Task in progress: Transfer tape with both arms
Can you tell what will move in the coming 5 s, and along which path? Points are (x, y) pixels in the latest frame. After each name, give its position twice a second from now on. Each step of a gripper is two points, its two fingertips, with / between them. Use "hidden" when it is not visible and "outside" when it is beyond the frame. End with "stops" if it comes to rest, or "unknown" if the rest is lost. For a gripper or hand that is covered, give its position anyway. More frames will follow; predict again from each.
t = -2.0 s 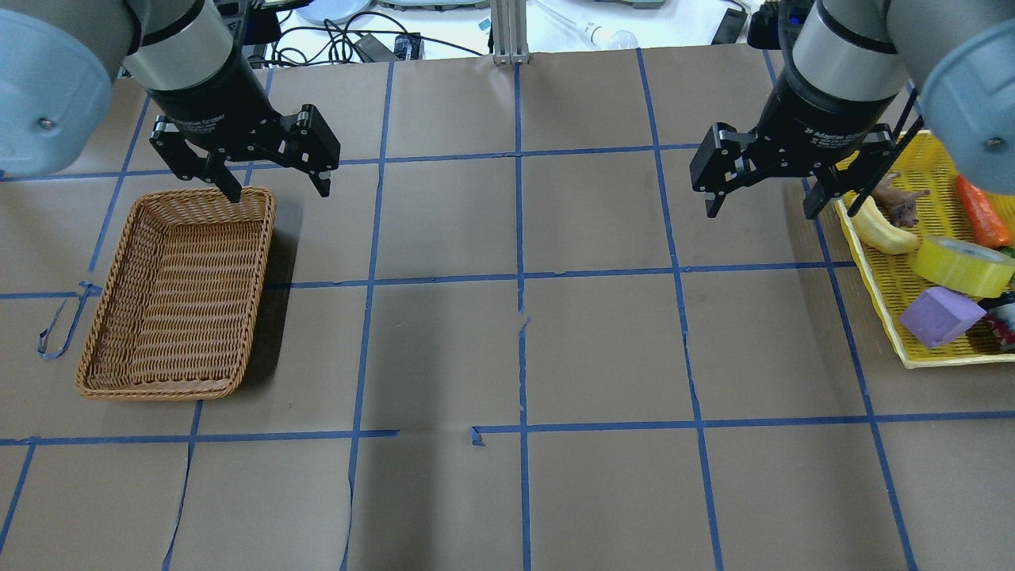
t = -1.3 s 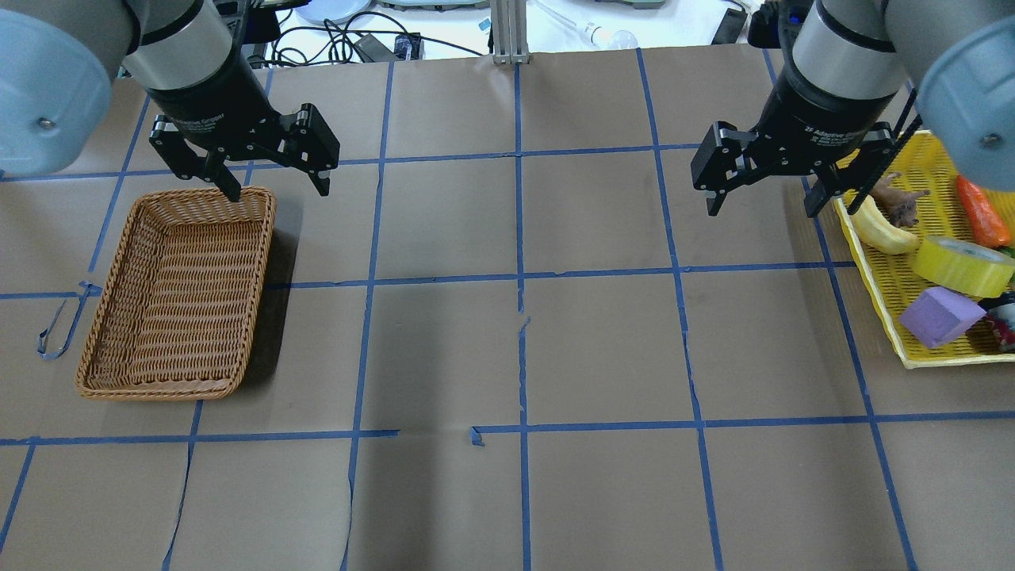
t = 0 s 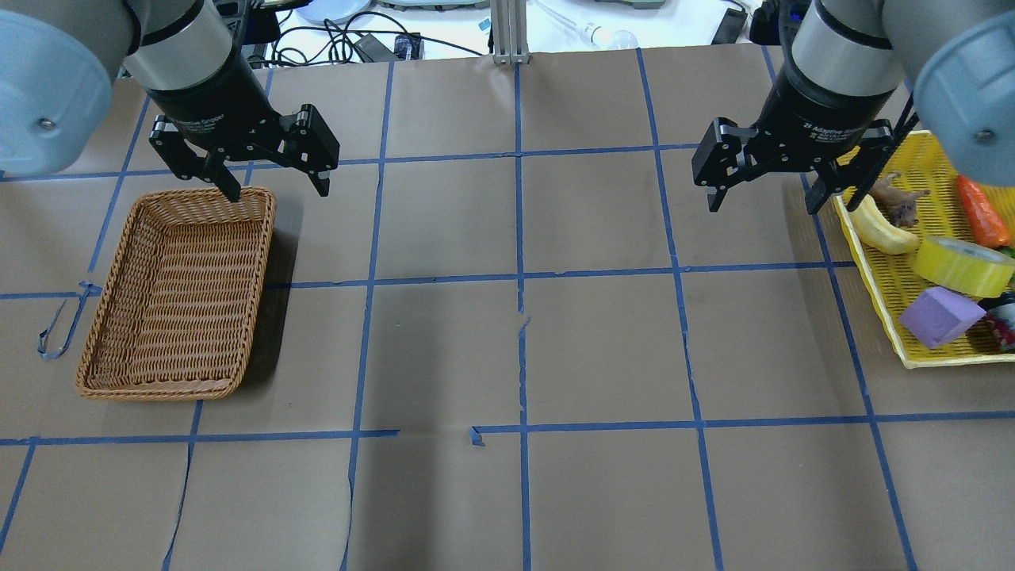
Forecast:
yellow tape roll: (964, 265) (964, 265) (964, 265) (964, 265) (964, 265) (964, 265) (965, 266) (984, 259) (944, 240) (811, 212) (678, 199)
robot's right gripper: (715, 205)/(804, 208) (712, 210)/(802, 212) (728, 203)/(815, 203) (868, 199)/(941, 192) (952, 229)/(1005, 216) (939, 250)/(987, 241) (923, 258)/(968, 253) (935, 266)/(947, 264) (952, 215)/(967, 212) (789, 173)/(806, 172) (625, 187)/(641, 189)

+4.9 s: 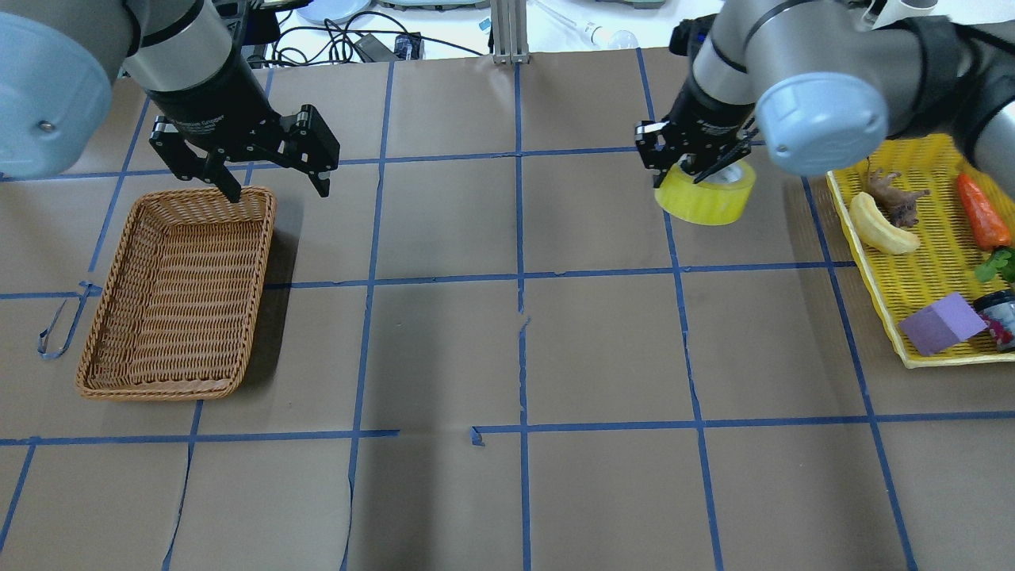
yellow tape roll: (704, 190) (588, 230) (552, 258) (517, 286) (504, 297) (504, 297) (504, 297) (507, 295) (499, 285) (404, 245) (309, 205)
robot's left gripper: (241, 195)/(323, 190) (241, 195)/(323, 189) (241, 195)/(322, 189) (241, 195)/(322, 190) (248, 198)/(328, 193) (325, 240)/(397, 223) (422, 292)/(475, 260) (459, 314)/(503, 283) (477, 303)/(495, 291) (423, 242)/(436, 238) (274, 201)/(288, 200)
robot's right gripper: (653, 183)/(669, 184) (541, 219)/(556, 222) (484, 266)/(497, 270) (472, 267)/(499, 275) (508, 212)/(568, 227) (637, 177)/(707, 180) (700, 175)/(777, 171) (743, 167)/(824, 164) (760, 190)/(845, 185) stops

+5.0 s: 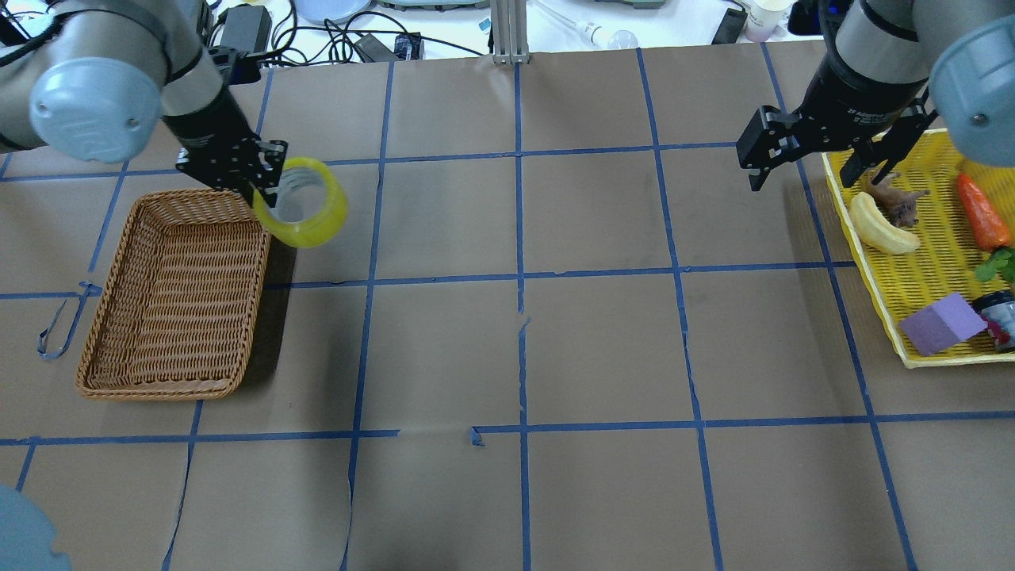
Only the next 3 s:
yellow tape roll: (301, 201) (237, 249) (195, 282) (200, 287) stops
robot's left gripper: (261, 202)/(275, 201) (161, 246)/(173, 246) (149, 272)/(170, 274) (128, 229)/(189, 229) (187, 157)/(267, 154) (253, 143)/(336, 141) (262, 142)/(345, 140)
robot's right gripper: (756, 184)/(840, 181) (755, 187)/(838, 184) (736, 196)/(818, 191) (740, 194)/(824, 188) (731, 197)/(816, 194) (731, 209)/(816, 205) (736, 208)/(822, 203)

